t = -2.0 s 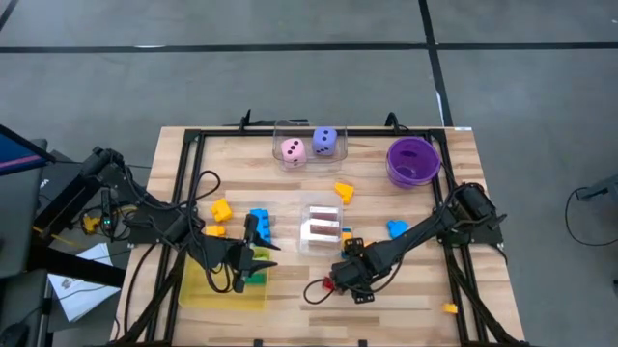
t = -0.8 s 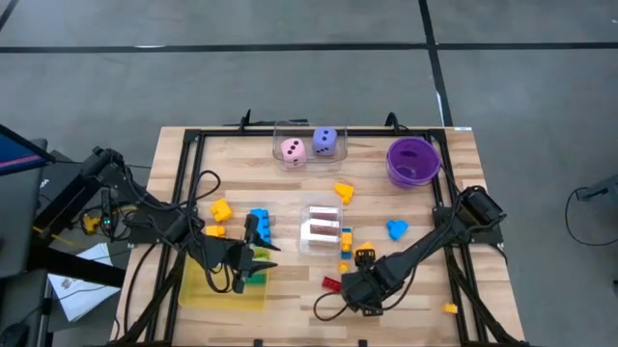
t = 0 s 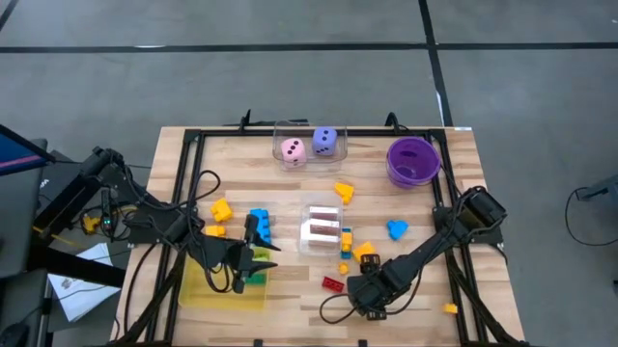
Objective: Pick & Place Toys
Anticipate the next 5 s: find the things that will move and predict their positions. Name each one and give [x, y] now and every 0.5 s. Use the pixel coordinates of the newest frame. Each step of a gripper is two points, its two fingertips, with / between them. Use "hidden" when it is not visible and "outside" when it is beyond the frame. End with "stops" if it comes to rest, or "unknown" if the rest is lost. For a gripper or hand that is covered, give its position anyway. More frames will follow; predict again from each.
small green building block: hidden hidden hidden hidden [332, 299] [329, 295] [327, 284] [316, 284] [306, 284] [299, 282] [297, 280]
robot's left gripper: [281, 250]/[278, 264] [281, 250]/[278, 264] [281, 250]/[278, 264] [281, 250]/[278, 264] [283, 251]/[280, 264] [303, 262]/[300, 272] [301, 278]/[300, 291] [292, 302]/[291, 314] [294, 297]/[294, 307] [301, 283]/[301, 296] [302, 280]/[302, 294]
robot's right gripper: [366, 300]/[364, 278] [365, 299]/[365, 280] [364, 295]/[364, 285] [351, 301]/[351, 291] [328, 311]/[327, 299] [324, 297]/[323, 284] [328, 294]/[327, 280] [315, 293]/[314, 281] [301, 295]/[299, 283] [296, 290]/[295, 279] [294, 286]/[293, 274]

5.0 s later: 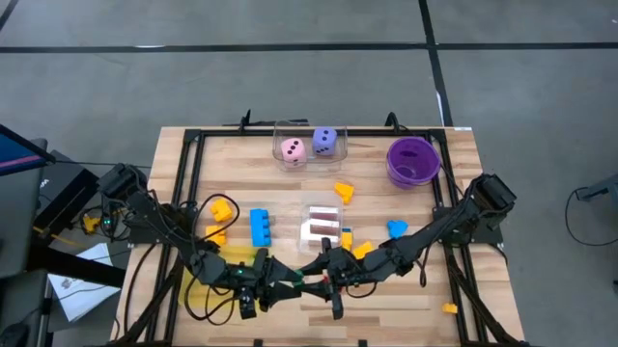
small green building block: [297, 280] [296, 279] [296, 279] [296, 281] [292, 285] [275, 290] [274, 267] [272, 255] [270, 252] [268, 248] [262, 254]
robot's left gripper: [302, 280]/[302, 294] [306, 273]/[306, 286] [306, 276]/[305, 284] [305, 276]/[305, 284] [301, 277]/[302, 286] [282, 285]/[284, 294] [280, 261]/[283, 269] [277, 248]/[280, 256] [274, 243]/[278, 251] [272, 239]/[276, 247] [275, 237]/[279, 247]
robot's right gripper: [294, 286]/[293, 274] [294, 285]/[293, 273] [294, 285]/[293, 273] [295, 290]/[293, 272] [307, 316]/[297, 288] [328, 343]/[309, 314] outside outside outside outside/[336, 314] [337, 316]/[328, 280]

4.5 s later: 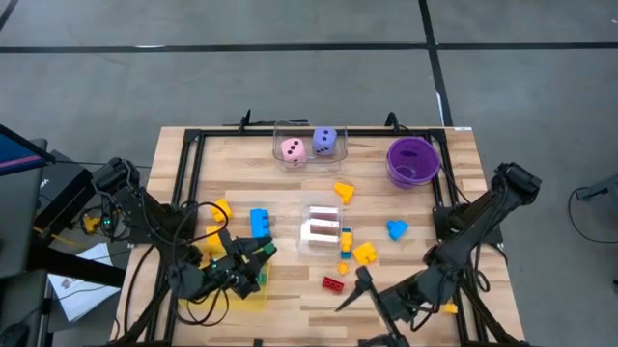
small green building block: [268, 248] [262, 254] [255, 261] [252, 268] [254, 276] [258, 276] stops
robot's left gripper: [272, 239]/[276, 247] [275, 237]/[279, 247] [269, 242]/[269, 253] [253, 262]/[253, 273] [257, 272]/[257, 283] [261, 270]/[261, 282] [265, 265]/[263, 282] [271, 276]/[264, 295] [271, 261]/[267, 282] stops
robot's right gripper: outside/[336, 314] [337, 316]/[328, 280] [336, 300]/[330, 266] [338, 296]/[333, 263] [341, 297]/[335, 264] [340, 296]/[334, 263] [340, 296]/[334, 263] [340, 295]/[335, 263] [345, 259]/[353, 235] [365, 261]/[371, 237] [367, 266]/[368, 242]

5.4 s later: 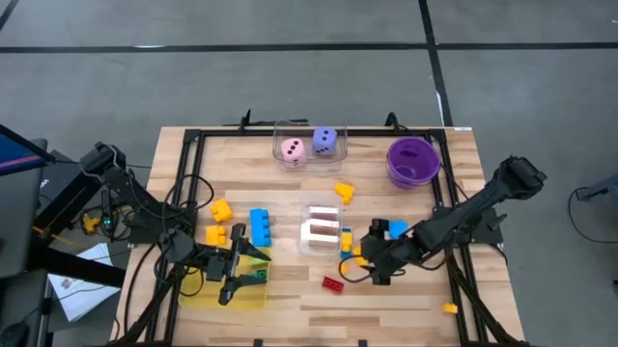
yellow sloped building block: [364, 254] [364, 254] hidden hidden hidden hidden [345, 276] [340, 251] [337, 244] [334, 240] [330, 236]
robot's left gripper: [271, 261]/[267, 282] [271, 263]/[267, 283] [271, 263]/[267, 283] [271, 263]/[267, 283] [271, 263]/[267, 283] [271, 263]/[267, 283] [283, 250]/[281, 270] [309, 238]/[307, 258] [322, 239]/[322, 256] [323, 235]/[324, 251] [323, 229]/[326, 248]
robot's right gripper: [361, 265]/[361, 241] [363, 266]/[361, 243] [363, 265]/[363, 242] [364, 265]/[364, 247] [358, 271]/[358, 253] [351, 290]/[347, 271] [335, 287]/[333, 267] [328, 259]/[332, 240] [325, 251]/[329, 233] [322, 249]/[327, 231] [317, 245]/[322, 227]

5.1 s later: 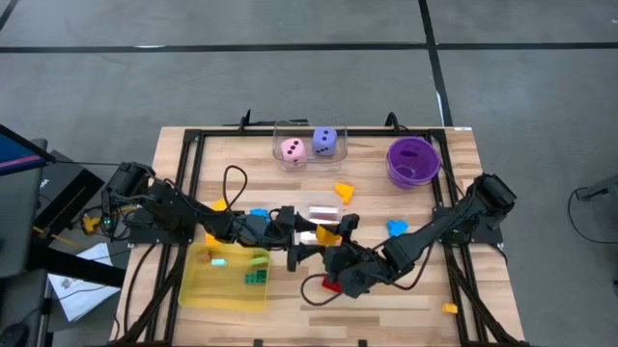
yellow sloped building block: [329, 235] [323, 230] [323, 228] [324, 228] [324, 236] [298, 253] [254, 277] [216, 296] [209, 298] [207, 296] [202, 299]
robot's left gripper: [323, 228]/[326, 247] [321, 223]/[326, 238] [323, 225]/[325, 232] [322, 227]/[324, 234] [322, 232]/[324, 238] [309, 259]/[308, 266] [251, 290]/[250, 298] [213, 289]/[212, 299] [208, 293]/[206, 303] [203, 290]/[202, 300] [198, 292]/[197, 302]
robot's right gripper: [315, 243]/[320, 225] [311, 239]/[315, 221] [310, 238]/[315, 221] [309, 250]/[315, 227] [335, 264]/[340, 238] [354, 254]/[363, 228] [360, 249]/[371, 224] stops

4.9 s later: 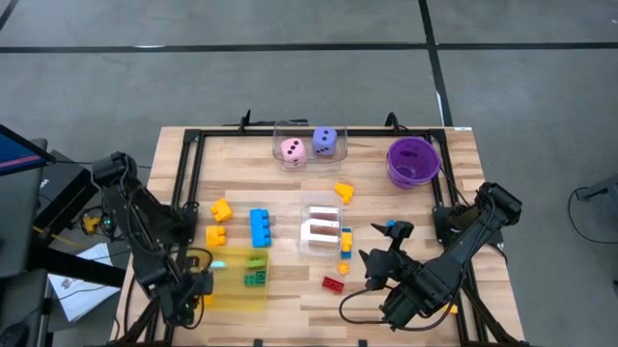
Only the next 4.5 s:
robot's left gripper: [198, 292]/[197, 302] [199, 295]/[198, 304] [197, 294]/[195, 306] [197, 291]/[195, 303] [194, 293]/[192, 305] [207, 289]/[204, 301] [243, 267]/[242, 282] [267, 248]/[267, 263] [273, 235]/[274, 250] [289, 233]/[290, 252]

